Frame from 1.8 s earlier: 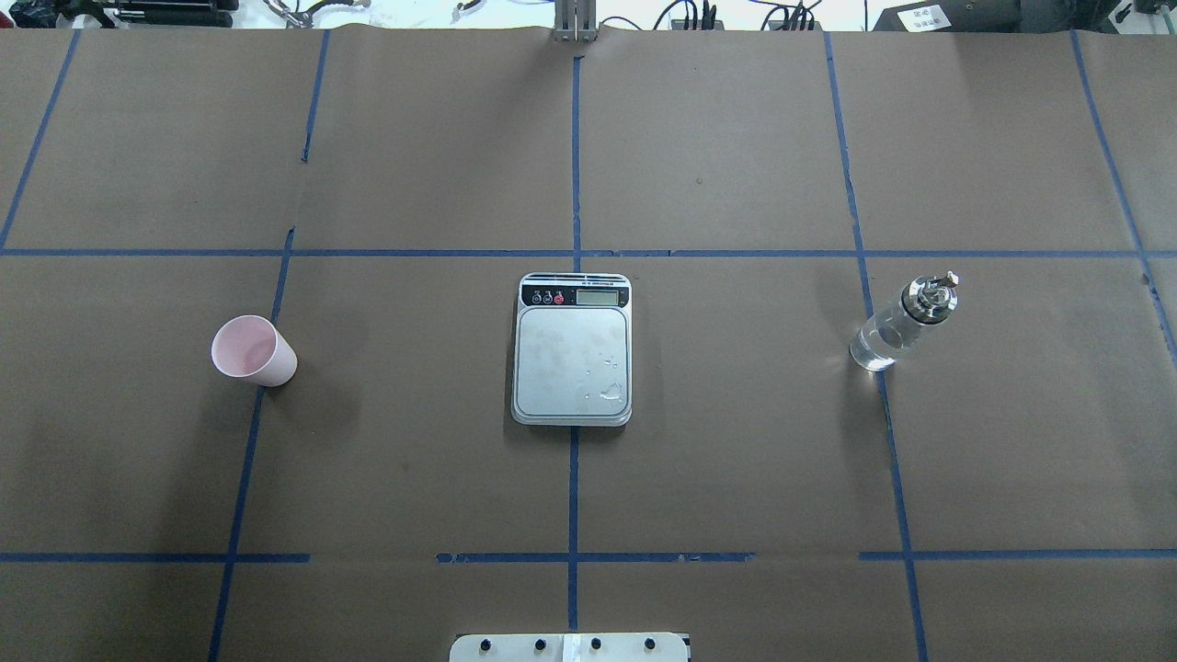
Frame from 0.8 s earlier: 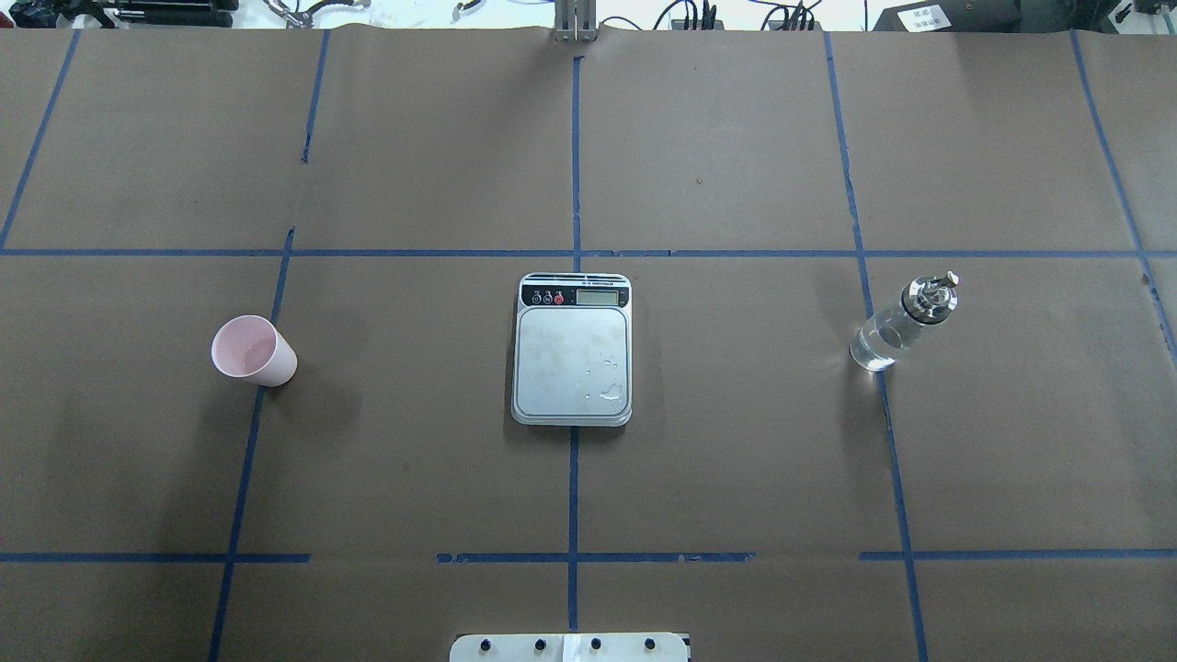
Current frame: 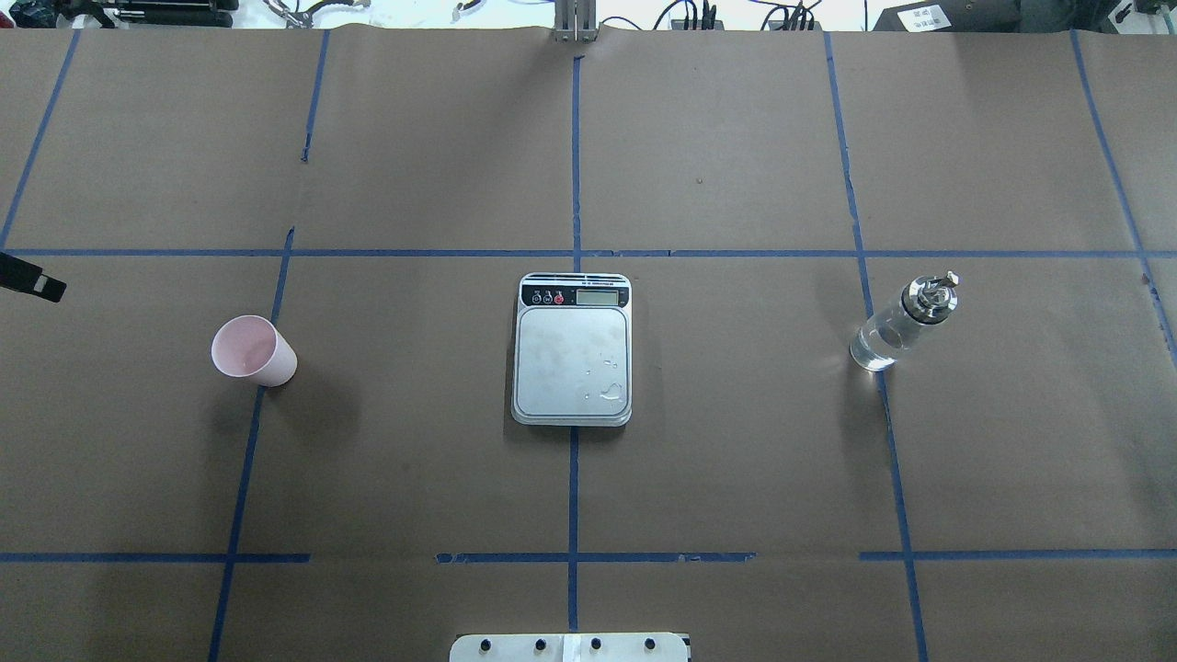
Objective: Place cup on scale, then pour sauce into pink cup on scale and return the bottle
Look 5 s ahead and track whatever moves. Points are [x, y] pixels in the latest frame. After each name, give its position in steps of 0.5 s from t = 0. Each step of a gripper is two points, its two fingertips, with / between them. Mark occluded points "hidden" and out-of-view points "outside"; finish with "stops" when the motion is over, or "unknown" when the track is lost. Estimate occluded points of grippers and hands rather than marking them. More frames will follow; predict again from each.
pink cup: [254, 351] [254, 351] [254, 351] [253, 353] [259, 352] [352, 311] [504, 322] [550, 338] [580, 346] stops
robot's left gripper: outside/[59, 294] [104, 309]/[170, 320] [167, 338]/[230, 347] [190, 348]/[239, 355] [226, 352]/[229, 352] [317, 316]/[319, 316] [478, 326]/[480, 326] [535, 343]/[537, 343] [545, 346]/[548, 346] stops

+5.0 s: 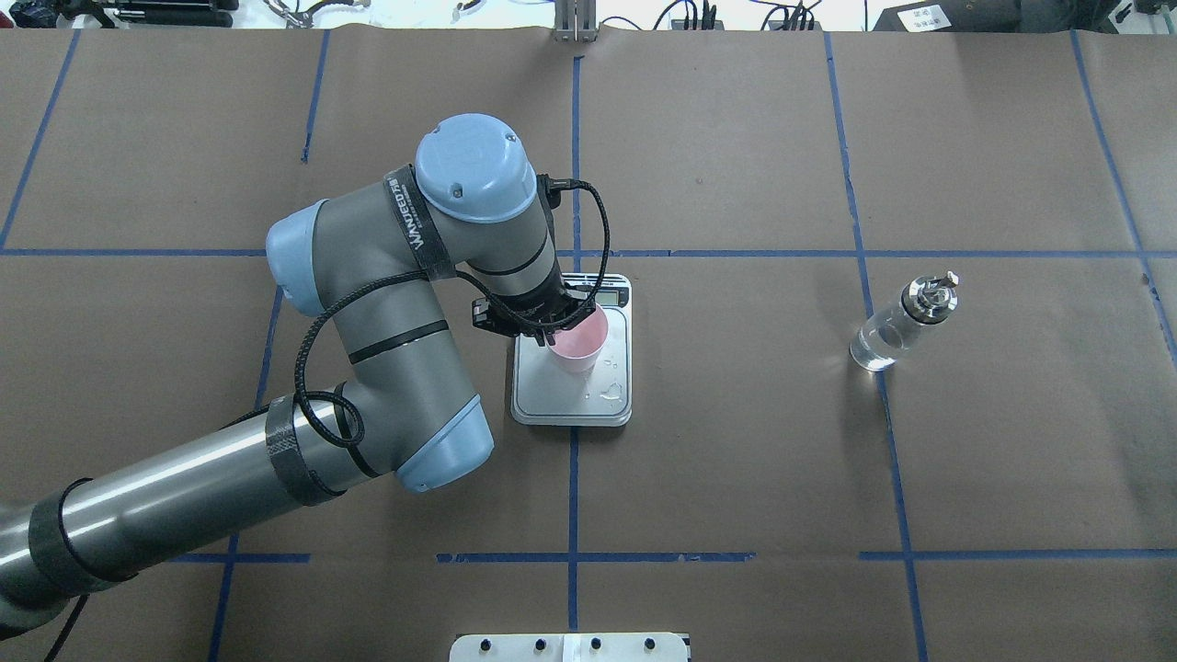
robot's left gripper: [543, 338]/[548, 337] [539, 333]/[569, 330] [494, 288]/[557, 278] [480, 275]/[544, 264] [471, 269]/[535, 258] [460, 266]/[523, 254] [384, 251]/[445, 248] [261, 251]/[322, 261] [224, 262]/[283, 279] stops
robot's right gripper: outside outside [1078, 329]/[1124, 321] [957, 370]/[1006, 368] [878, 406]/[936, 398] [867, 396]/[937, 388] [879, 359]/[952, 359] [881, 340]/[953, 342] [871, 331]/[942, 336] [872, 335]/[942, 339] [859, 331]/[928, 335]

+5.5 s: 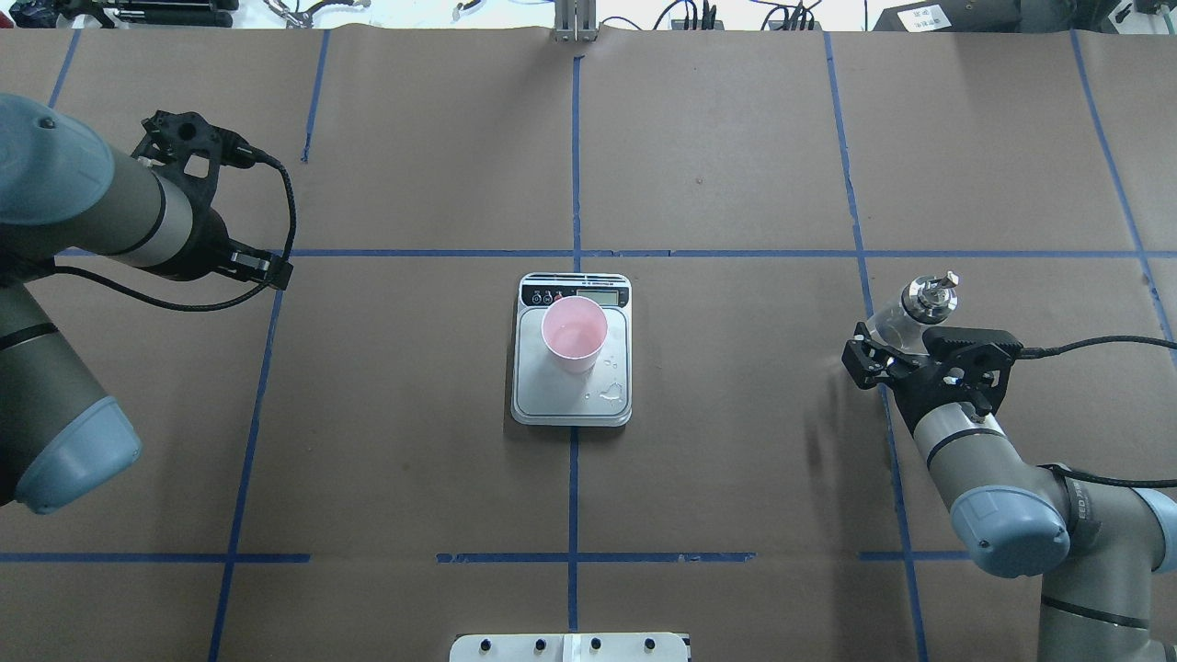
clear bottle with metal spout: [901, 326] [909, 323] [914, 320] [902, 313] [878, 305] [825, 298] [755, 292] [711, 291] [700, 295] stops
robot's left gripper: [219, 262]/[278, 280] [219, 262]/[278, 279] [219, 262]/[278, 279] [219, 262]/[279, 279] [219, 263]/[278, 280] [212, 260]/[272, 278] [200, 261]/[261, 279] [164, 242]/[224, 265] [135, 235]/[197, 260] [113, 232]/[175, 259] [108, 233]/[169, 262]
robot's right gripper: [861, 328]/[930, 333] [868, 330]/[932, 334] [869, 331]/[929, 333] [867, 318]/[913, 319] [840, 307]/[889, 305] [797, 303]/[847, 291] [732, 295]/[781, 278] [695, 300]/[739, 277] [705, 309]/[740, 282] [708, 311]/[736, 281] [710, 306]/[731, 274]

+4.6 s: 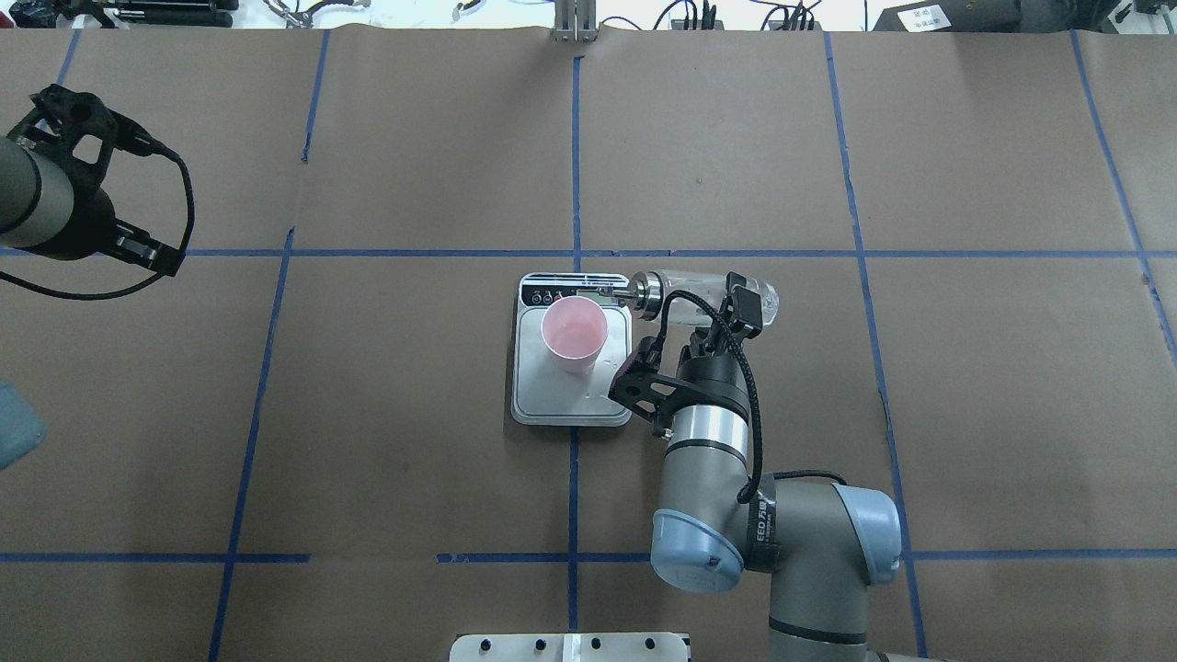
clear bottle with metal spout: [697, 298] [698, 295] [699, 292] [699, 288] [697, 284] [696, 279] [697, 276] [697, 272] [702, 264] [712, 265] [722, 268]
robot's right gripper: [709, 310]/[735, 279] [709, 305]/[729, 273] [716, 301]/[729, 267] [719, 295]/[725, 261] [724, 291]/[722, 255] [724, 284]/[718, 248] [727, 280]/[719, 244] [728, 275]/[717, 239] [730, 268]/[719, 230] [742, 265]/[731, 227] [746, 272]/[746, 231]

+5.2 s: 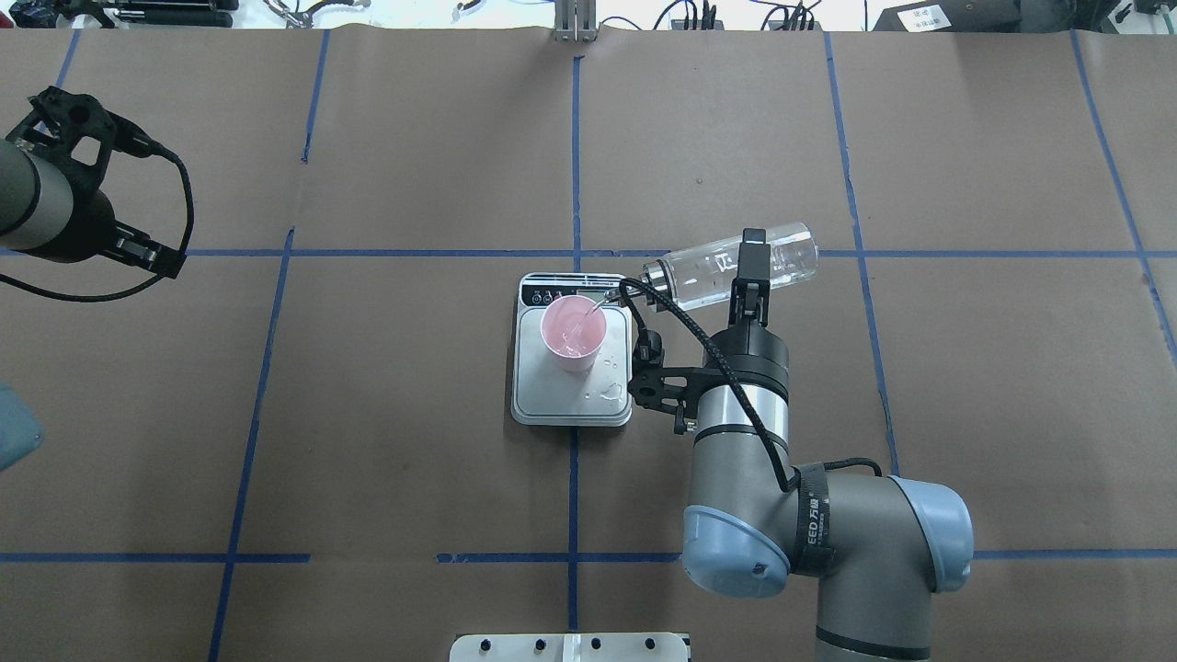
clear bottle with metal spout: [726, 269] [725, 280] [717, 290] [768, 284] [818, 295] [867, 308] [878, 321] stops
robot's right gripper: [749, 277]/[754, 236] [732, 294]/[764, 260] [699, 319]/[751, 303] [723, 303]/[776, 305] [800, 301]/[851, 309] [829, 314]/[878, 323] [841, 322]/[888, 331] [837, 327]/[902, 338] [832, 346]/[900, 356] [846, 384]/[917, 389] [887, 422]/[960, 422]

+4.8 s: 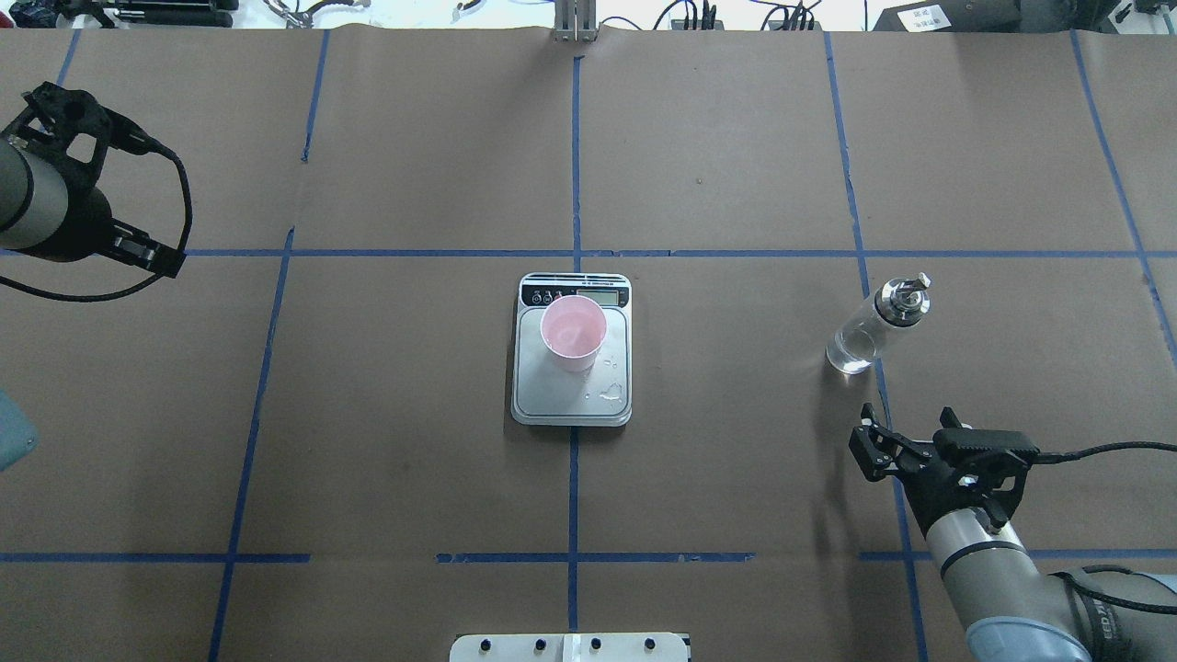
robot's left gripper: [110, 234]/[173, 262] [110, 234]/[174, 262] [114, 232]/[177, 261] [103, 227]/[166, 255] outside/[48, 197] outside outside outside outside outside outside
robot's right gripper: [868, 408]/[940, 411] [911, 425]/[984, 421] [968, 396]/[1043, 386] [1061, 353]/[1136, 335] [1172, 304]/outside outside outside outside outside outside outside

